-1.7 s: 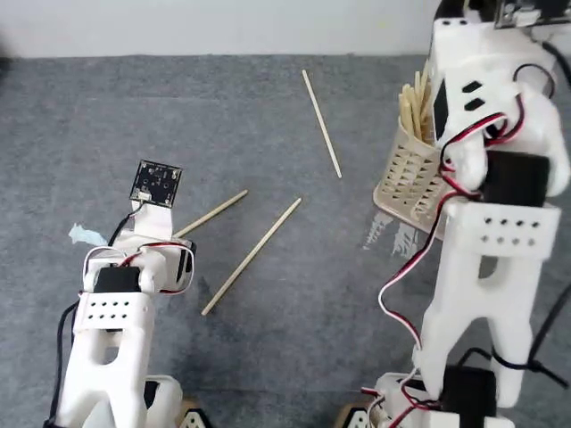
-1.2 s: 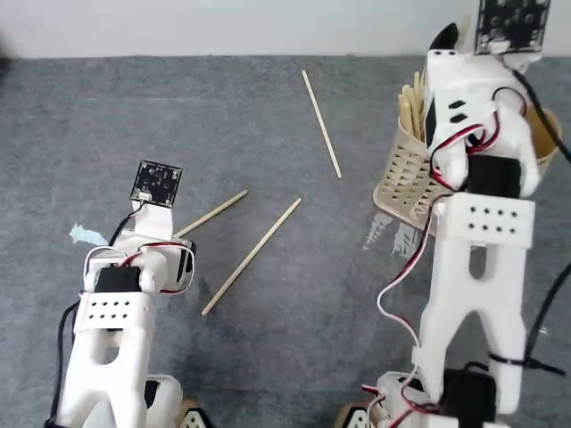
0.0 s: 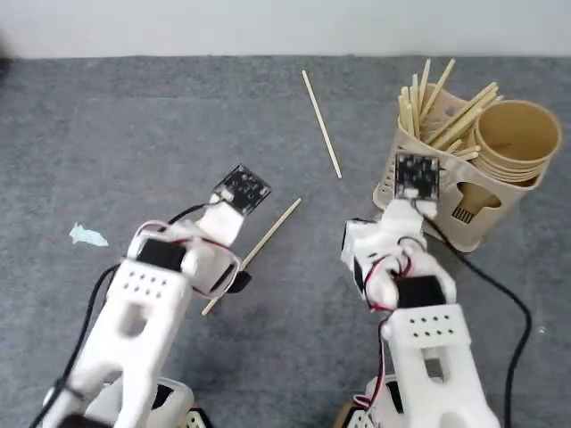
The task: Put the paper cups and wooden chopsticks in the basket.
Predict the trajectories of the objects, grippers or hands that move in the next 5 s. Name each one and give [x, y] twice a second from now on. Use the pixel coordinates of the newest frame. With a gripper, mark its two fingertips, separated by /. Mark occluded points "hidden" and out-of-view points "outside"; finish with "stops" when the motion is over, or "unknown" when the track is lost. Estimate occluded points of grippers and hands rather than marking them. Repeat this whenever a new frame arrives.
wooden chopstick: hidden hidden [183, 232] [183, 232] [183, 232] [182, 229] [216, 237] [251, 244] [253, 257] hidden hidden
wooden chopstick: [252, 257] [254, 258] [256, 259] [255, 259] [255, 259] [255, 259] [255, 259] [255, 259] [255, 259] [255, 259] [249, 230]
left gripper: [217, 254]/[250, 279] [207, 236]/[239, 260] [197, 218]/[228, 240] [170, 185]/[197, 205] [179, 203]/[202, 225] [198, 213]/[203, 220] [234, 220]/[240, 228] [269, 227]/[276, 236] [271, 234]/[281, 245] [275, 239]/[282, 247] [269, 201]/[275, 208]
right gripper: [359, 220]/[369, 220] [357, 223]/[368, 224] [356, 226]/[366, 227] [355, 227]/[365, 228] [355, 227]/[365, 228] [355, 227]/[365, 228] [360, 226]/[369, 227] [364, 226]/[374, 226] [364, 226]/[374, 226] [364, 226]/[374, 226] [360, 240]/[369, 241]

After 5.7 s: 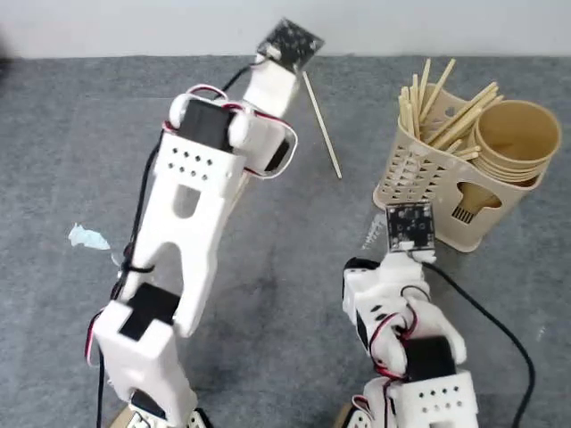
wooden chopstick: [236, 185] [310, 121] [373, 75] [389, 100] [405, 125] [408, 133] stops
wooden chopstick: [240, 189] [313, 124] [375, 76] [391, 101] [407, 125] [410, 132] stops
left gripper: [260, 149]/[266, 152] [316, 67]/[324, 70] [362, 4]/[375, 7] [372, 16]/[397, 22] [382, 27]/[418, 38] [255, 25]/[277, 28] [177, 68]/[190, 68] [154, 144]/[166, 145] [137, 209]/[149, 211] [146, 229]/[156, 231] [152, 244]/[162, 246]
right gripper: [353, 259]/[363, 260] [328, 272]/[337, 272] [308, 282]/[317, 281] [308, 281]/[317, 280] [308, 281]/[317, 280] [308, 282]/[317, 281] [309, 278]/[318, 277] [311, 270]/[320, 269] [310, 255]/[322, 254] [299, 217]/[320, 211] [297, 180]/[325, 172]

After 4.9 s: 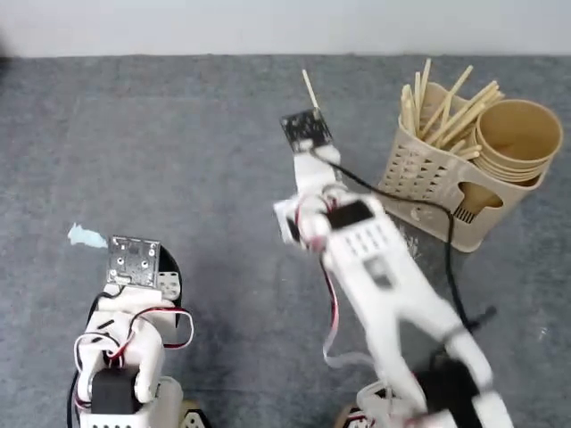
wooden chopstick: [322, 124] [322, 124] [322, 124] [314, 127] [309, 170] [310, 198] [305, 247] [307, 271] [308, 276] [308, 276] [311, 269]
right gripper: [291, 189]/[319, 180] [313, 156]/[340, 150] [314, 153]/[337, 148] [315, 155]/[324, 153] [321, 218]/[328, 216] [325, 248]/[333, 245] [330, 299]/[338, 294] [331, 313]/[342, 307] [297, 274]/[319, 260] [276, 246]/[291, 236] [278, 229]/[285, 224]

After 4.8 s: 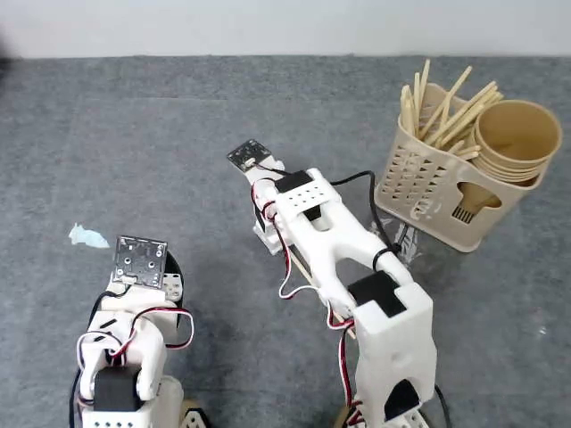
wooden chopstick: [308, 276] [317, 255] [354, 180] [437, 93] [451, 67] [449, 68] [452, 69] stops
left gripper: [157, 249]/[167, 251] [157, 249]/[167, 251] [157, 249]/[167, 251] [157, 249]/[167, 251] [157, 249]/[167, 251] [157, 249]/[167, 251] [157, 249]/[167, 251] [157, 249]/[167, 251] [157, 249]/[167, 251] [160, 256]/[170, 258] [165, 269]/[174, 271]
right gripper: [274, 238]/[281, 233] [285, 211]/[292, 206] [336, 132]/[347, 129] [429, 23]/[442, 22] [458, 4]/[469, 6] [457, 29]/[490, 33] [434, 91]/[461, 94] [406, 161]/[418, 162] [389, 219]/[399, 220] [378, 253]/[388, 253] [373, 271]/[382, 272]

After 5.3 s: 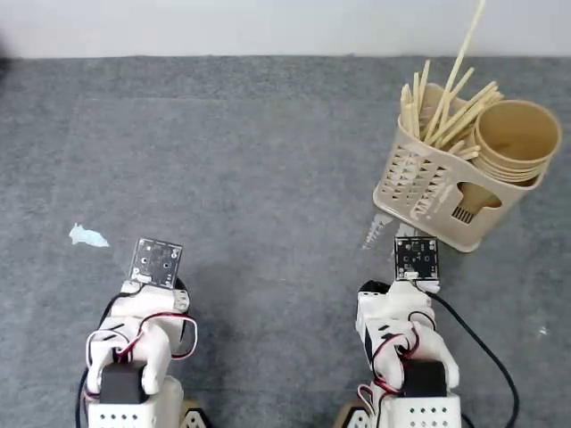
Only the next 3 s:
left gripper: [168, 276]/[177, 278] [170, 286]/[178, 288] [160, 294]/[168, 295] [150, 294]/[159, 295] stops
right gripper: [369, 282]/[378, 283] [368, 308]/[377, 308] stops

